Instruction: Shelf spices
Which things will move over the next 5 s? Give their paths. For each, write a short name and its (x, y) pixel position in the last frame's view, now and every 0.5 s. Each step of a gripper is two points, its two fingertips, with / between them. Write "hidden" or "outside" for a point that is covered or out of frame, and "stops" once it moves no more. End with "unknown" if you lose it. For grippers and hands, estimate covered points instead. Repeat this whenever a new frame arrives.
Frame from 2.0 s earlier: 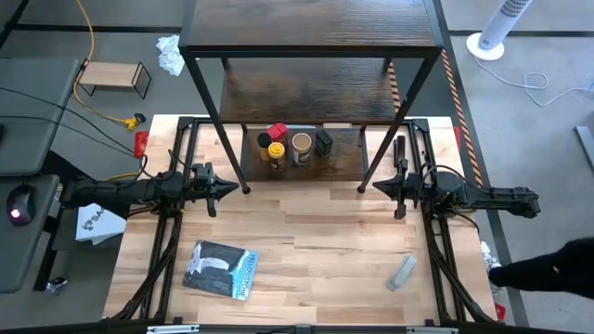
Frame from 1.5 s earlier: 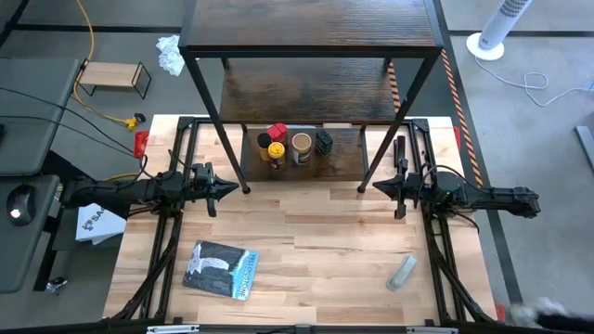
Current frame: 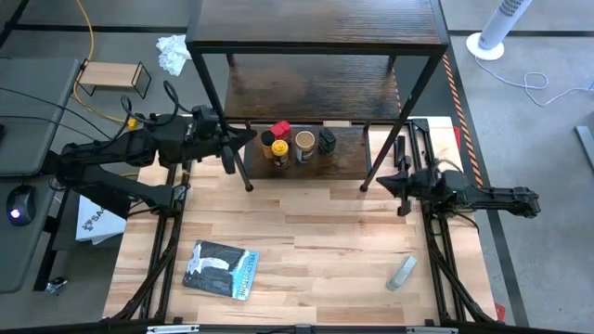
three-tier wooden shelf: (313, 83) (319, 83) (320, 83) (320, 83) (320, 83) (320, 83) (320, 83) (320, 83) (317, 90) (321, 106) (323, 118)
yellow-lidded spice jar: (280, 153) (283, 155) (284, 155) (284, 155) (284, 155) (284, 155) (284, 155) (284, 155) (282, 161) (284, 176) (284, 188)
black-lidded spice jar: (268, 145) (271, 146) (272, 146) (272, 146) (272, 146) (272, 146) (272, 146) (272, 146) (270, 150) (272, 166) (272, 179)
red-lidded spice container: (280, 134) (284, 134) (285, 135) (285, 135) (285, 135) (285, 135) (285, 135) (285, 135) (283, 141) (284, 157) (284, 170)
white can with tan lid: (304, 147) (308, 147) (309, 148) (309, 148) (309, 148) (309, 148) (309, 148) (309, 148) (307, 153) (309, 168) (310, 181)
dark green spice tin: (327, 141) (330, 142) (330, 142) (330, 142) (330, 142) (330, 142) (330, 142) (330, 142) (329, 148) (331, 162) (332, 175)
robot's left gripper: (257, 130)/(257, 130) (260, 161)/(260, 161) (211, 136)/(211, 136) (180, 101)/(180, 101) (207, 135)/(207, 135) (215, 142)/(215, 142) (238, 142)/(238, 142) (244, 145)/(244, 145) (247, 158)/(247, 158) (249, 177)/(249, 177) (248, 191)/(248, 191)
robot's right gripper: (378, 176)/(378, 176) (441, 149)/(441, 148) (433, 122)/(433, 122) (435, 116)/(435, 116) (411, 144)/(411, 144) (407, 152)/(407, 152) (391, 147)/(391, 147) (376, 144)/(376, 144) (369, 153)/(369, 153) (371, 167)/(371, 167) (369, 185)/(369, 185)

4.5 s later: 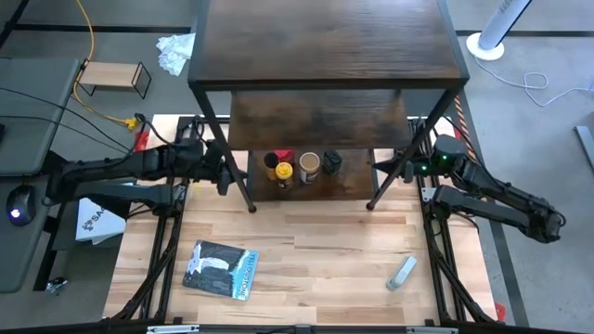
three-tier wooden shelf: (321, 106) (323, 118) (323, 127) (325, 126) (326, 126) (328, 125) (328, 125) (328, 125) (327, 128) (330, 134) (335, 142)
yellow-lidded spice jar: (284, 176) (284, 188) (283, 196) (284, 195) (286, 194) (287, 194) (287, 194) (287, 194) (286, 196) (287, 200) (290, 207)
black-lidded spice jar: (272, 166) (272, 179) (270, 186) (271, 185) (273, 184) (274, 184) (274, 184) (274, 184) (273, 186) (275, 190) (278, 196)
red-lidded spice container: (284, 157) (284, 170) (283, 176) (284, 176) (286, 175) (287, 174) (287, 174) (287, 174) (286, 177) (288, 181) (291, 187)
white can with tan lid: (309, 168) (310, 181) (309, 187) (310, 187) (312, 186) (313, 186) (313, 186) (313, 186) (312, 188) (314, 192) (316, 199)
dark green spice tin: (331, 162) (332, 175) (332, 182) (334, 182) (335, 181) (336, 181) (336, 181) (336, 181) (335, 183) (337, 187) (341, 195)
robot's left gripper: (249, 177)/(249, 177) (248, 191)/(248, 191) (249, 196)/(249, 196) (250, 183)/(254, 190) (233, 179)/(236, 183) (227, 172)/(232, 172) (255, 169)/(261, 169) (267, 168)/(273, 172) (269, 165)/(272, 177) (270, 170)/(271, 184) (263, 160)/(267, 172)
robot's right gripper: (371, 167)/(371, 167) (369, 185)/(369, 185) (369, 188)/(369, 188) (373, 178)/(373, 178) stops

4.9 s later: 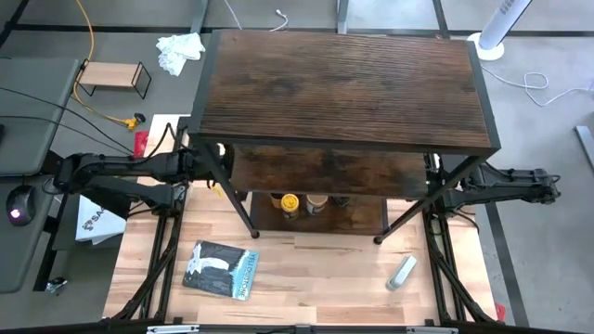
three-tier wooden shelf: (335, 142) (335, 142) (335, 142) (335, 142) (335, 142) (334, 143) (327, 130) (321, 111) (313, 99) stops
yellow-lidded spice jar: (290, 207) (290, 207) (290, 207) (290, 207) (290, 207) (290, 207) (287, 200) (288, 191) (289, 185) stops
black-lidded spice jar: (278, 196) (278, 196) (278, 196) (278, 196) (278, 196) (278, 196) (273, 191) (273, 185) (273, 181) stops
red-lidded spice container: (291, 187) (291, 187) (291, 187) (291, 187) (291, 187) (291, 187) (285, 181) (283, 173) (281, 169) stops
white can with tan lid: (316, 199) (316, 199) (316, 199) (316, 199) (316, 199) (316, 199) (312, 191) (311, 178) (309, 169) stops
dark green spice tin: (341, 195) (341, 195) (341, 195) (341, 195) (341, 195) (340, 196) (334, 184) (331, 168) (327, 157) stops
robot's left gripper: (267, 161)/(270, 174) (245, 167)/(249, 178) (236, 197)/(236, 197) (232, 204)/(232, 204) (232, 202)/(232, 202) (233, 197)/(233, 197) (238, 196)/(238, 196) stops
robot's right gripper: (372, 176)/(372, 176) (377, 185)/(377, 185) (399, 196)/(399, 196) (407, 215)/(407, 215) (428, 240)/(428, 240) (395, 239)/(395, 239) (386, 214)/(386, 214) (387, 181)/(387, 181) (382, 161)/(382, 161) (352, 178)/(352, 178) (327, 188)/(328, 185)

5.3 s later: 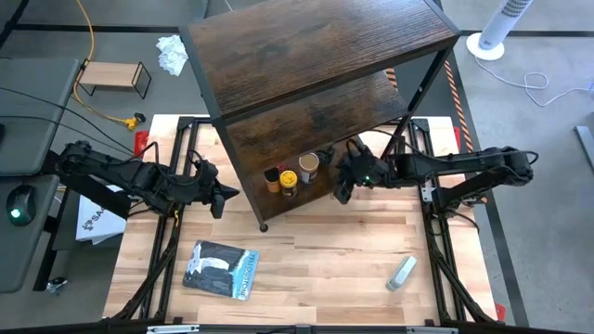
three-tier wooden shelf: (312, 96) (312, 96) (312, 96) (312, 96) (331, 104) (362, 117) (369, 119) (369, 119) (369, 119) (369, 118) (366, 112)
yellow-lidded spice jar: (289, 184) (289, 184) (289, 184) (289, 184) (297, 187) (312, 193) stops
black-lidded spice jar: (273, 180) (273, 180) (273, 180) (273, 180) (281, 182) (296, 186) stops
red-lidded spice container: (280, 168) (280, 168) (280, 168) (280, 168) (290, 171) (307, 176) stops
white can with tan lid: (309, 168) (309, 168) (309, 168) (309, 168) (317, 172) (330, 180) stops
dark green spice tin: (326, 155) (326, 155) (325, 155) (327, 154) (346, 177) (371, 227) (370, 263) (362, 254) (356, 253) stops
robot's right gripper: (329, 176)/(335, 166) (326, 162)/(334, 150) (326, 155)/(334, 144) (321, 156)/(326, 148) (348, 176)/(351, 170) (366, 213)/(367, 206) (373, 265)/(371, 258) (359, 257)/(360, 249) (358, 261)/(359, 246) (408, 230)/(408, 229) (425, 214)/(425, 214)

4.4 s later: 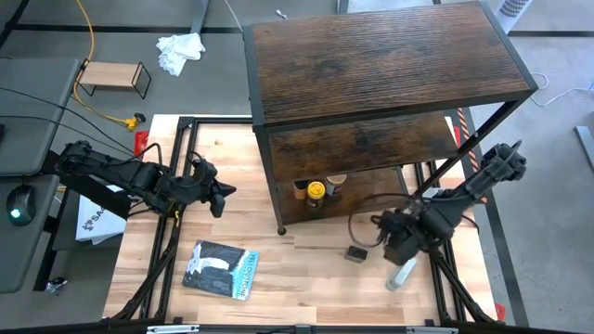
three-tier wooden shelf: (369, 119) (367, 113) (364, 108) (362, 104) (362, 103) (361, 100) (361, 100) (352, 96) (342, 95) (342, 95) (335, 92)
yellow-lidded spice jar: (316, 194) (316, 192) (316, 189) (316, 187) (316, 187) (316, 185) (316, 185) (308, 178) (299, 171) (299, 171) (293, 167)
black-lidded spice jar: (301, 186) (300, 185) (300, 184) (300, 183) (300, 182) (301, 181) (301, 181) (292, 173) (285, 163) (285, 163) (280, 159)
red-lidded spice container: (312, 177) (311, 175) (309, 173) (308, 171) (308, 170) (309, 169) (309, 169) (302, 161) (294, 152) (294, 152) (291, 148)
white can with tan lid: (335, 181) (334, 178) (332, 174) (331, 172) (331, 171) (332, 169) (332, 169) (326, 164) (317, 158) stops
robot's left gripper: (236, 189)/(236, 189) (233, 182)/(233, 182) (233, 182)/(233, 182) (239, 191)/(239, 191) (267, 230)/(267, 230) (298, 233)/(298, 233) (300, 207)/(300, 207) (273, 195)/(273, 195) (257, 185)/(257, 185) (280, 187)/(280, 187) (260, 173)/(260, 173)
robot's right gripper: (395, 235)/(397, 229) (424, 218)/(424, 218) (408, 191)/(408, 191) (388, 180)/(388, 180) (388, 172)/(388, 172) (380, 165)/(380, 165) (367, 177)/(367, 177) (360, 190)/(360, 190) (356, 196)/(356, 196) (353, 188)/(353, 188) (351, 188)/(351, 188)

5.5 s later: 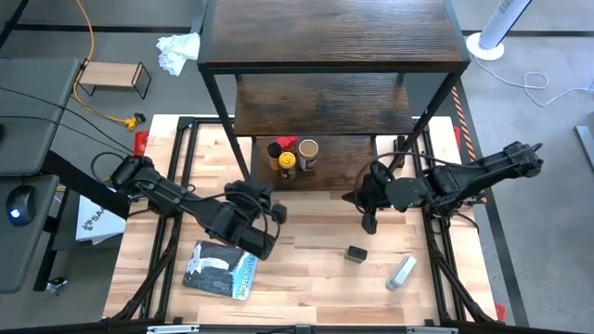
yellow-lidded spice jar: (288, 165) (288, 165) (288, 165) (288, 165) (288, 165) (289, 166) (292, 169) (295, 172) stops
robot's left gripper: (273, 184)/(274, 184) (291, 170)/(300, 181) (285, 157)/(293, 170) (284, 153)/(293, 165) (286, 157)/(294, 169) (299, 171)/(306, 184) (300, 164)/(306, 179) (301, 167)/(306, 182) (298, 159)/(304, 180) (292, 164)/(304, 183) (284, 177)/(302, 186)
robot's right gripper: (342, 197)/(342, 197) (347, 198)/(348, 194) (347, 193)/(348, 188) (347, 192)/(348, 187) stops

